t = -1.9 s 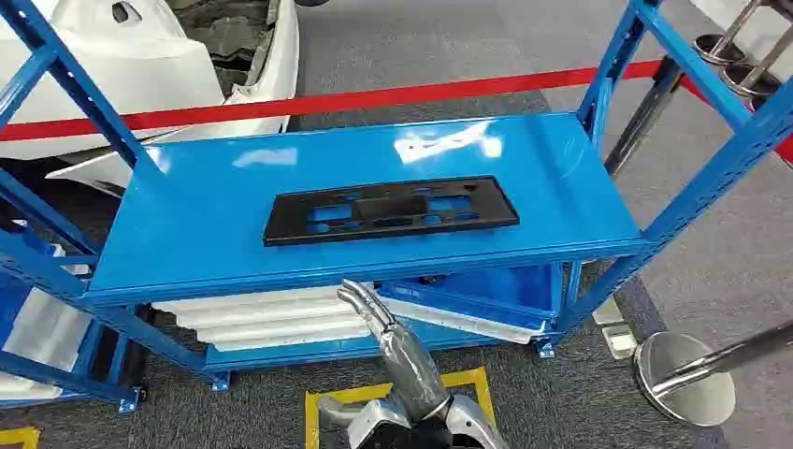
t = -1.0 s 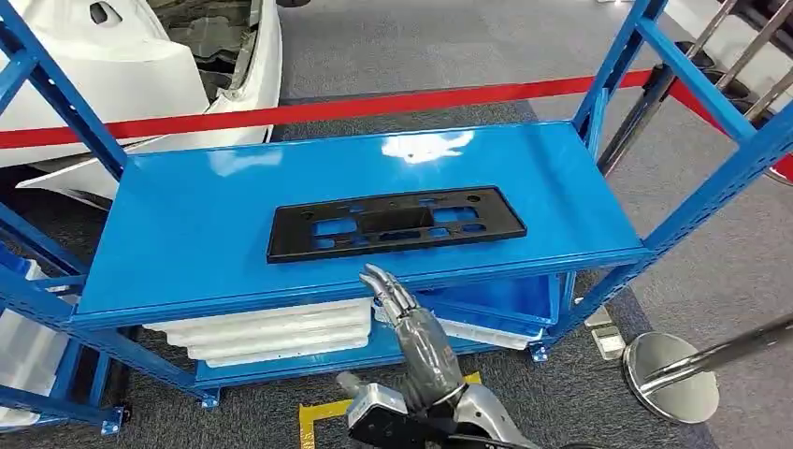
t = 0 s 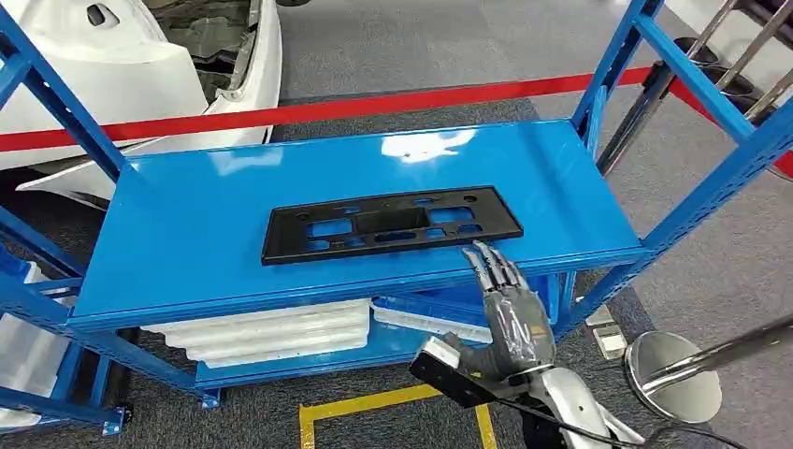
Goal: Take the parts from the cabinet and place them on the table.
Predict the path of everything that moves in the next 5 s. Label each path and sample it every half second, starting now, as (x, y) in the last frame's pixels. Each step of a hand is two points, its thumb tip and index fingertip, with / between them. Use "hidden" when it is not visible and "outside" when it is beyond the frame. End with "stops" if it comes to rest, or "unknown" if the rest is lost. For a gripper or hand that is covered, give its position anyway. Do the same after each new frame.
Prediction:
right robot hand: (447, 336)/(465, 251) (466, 319)/(476, 231) (461, 304)/(482, 212) (459, 294)/(481, 204) (467, 294)/(477, 213) (492, 290)/(495, 213) (494, 289)/(497, 211) (490, 288)/(493, 210) (484, 287)/(489, 209) (478, 285)/(481, 209) (473, 285)/(473, 212)

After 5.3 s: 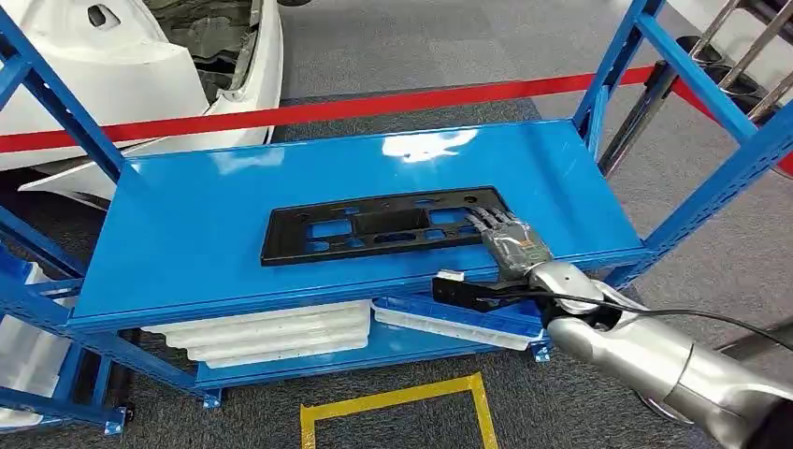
right robot hand: (471, 285)/(468, 216) (470, 274)/(468, 205) (469, 268)/(470, 193) (463, 275)/(464, 204) (459, 282)/(458, 214) (462, 273)/(465, 200) (470, 266)/(474, 194) (476, 268)/(483, 197) (483, 270)/(492, 200) (485, 261)/(496, 191) (477, 249)/(490, 179)

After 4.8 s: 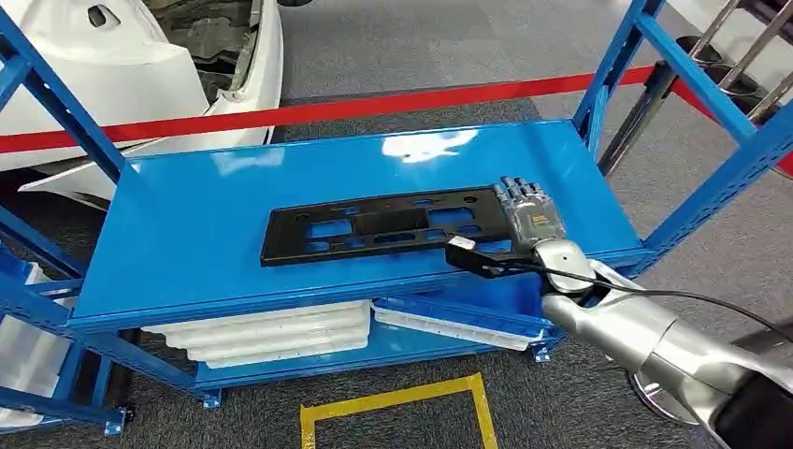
black license plate holder: (390, 226) (390, 226) (390, 226) (390, 226) (374, 239) (369, 251) (371, 262) (372, 270) (375, 270) stops
right robot hand: (483, 256)/(496, 186) (468, 238)/(481, 169) (444, 228)/(441, 151) (440, 224)/(435, 148) (443, 226)/(437, 151) (440, 234)/(432, 161) (433, 245)/(424, 174) (426, 258)/(415, 189) (419, 278)/(401, 213) (412, 297)/(387, 236) (415, 311)/(390, 251)

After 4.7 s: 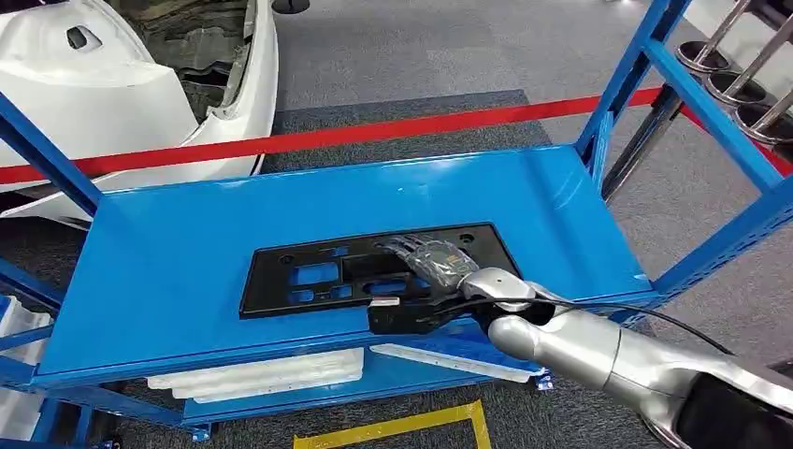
right robot hand: (409, 305)/(382, 246) (418, 315)/(395, 255) (428, 324)/(408, 265) (441, 323)/(428, 262) (461, 307)/(457, 240) (473, 297)/(477, 225) (473, 298)/(476, 225) (469, 302)/(468, 231) (466, 303)/(465, 233) (462, 303)/(462, 233) (458, 297)/(462, 221)

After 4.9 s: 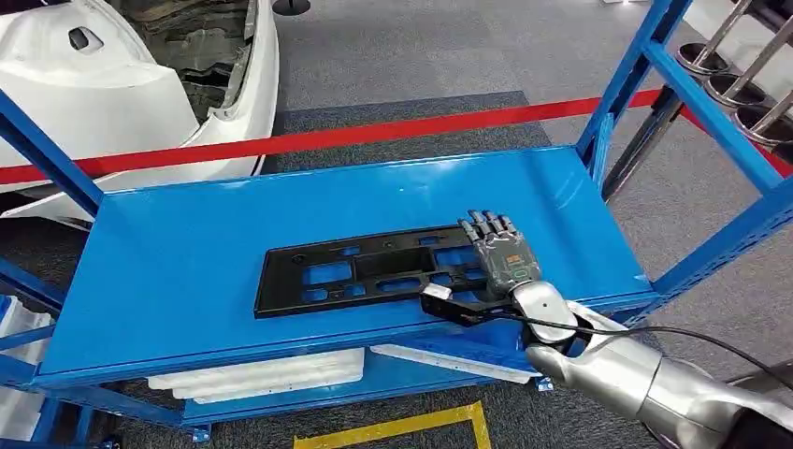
black license plate holder: (394, 268) (394, 268) (394, 267) (395, 265) (395, 262) (395, 263) (395, 263) (395, 261) (384, 258) (333, 269) (283, 281)
right robot hand: (457, 296)/(461, 221) (459, 297)/(466, 222) (463, 295)/(472, 221) (473, 282)/(485, 208) (479, 270)/(493, 201) (470, 270)/(473, 211) (454, 273)/(451, 219) (450, 272)/(448, 222) (450, 272)/(453, 232) (452, 288)/(450, 234) (453, 304)/(447, 236)

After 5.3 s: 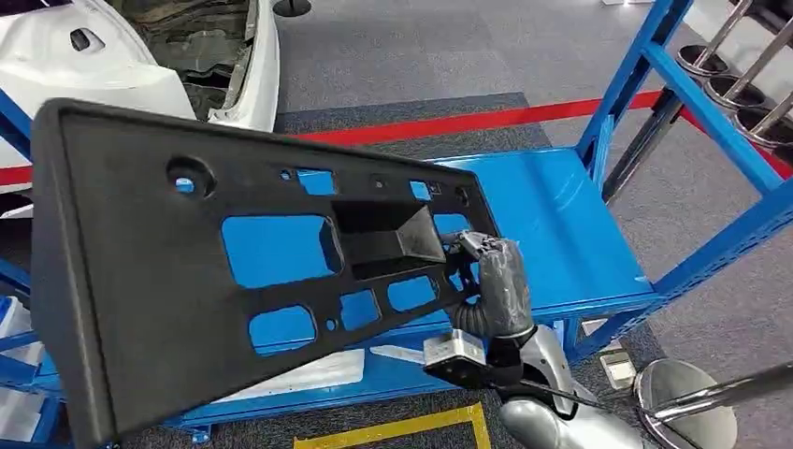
black license plate holder: (263, 262) (252, 284) (258, 263) (261, 259) (269, 258) (270, 251) (271, 244) stops
right robot hand: (451, 310)/(446, 239) (434, 362)/(428, 284) (432, 351)/(431, 283) (432, 349)/(432, 284) (434, 350)/(435, 286) (430, 348)/(431, 285) (430, 344)/(432, 282) (429, 342)/(431, 281) stops

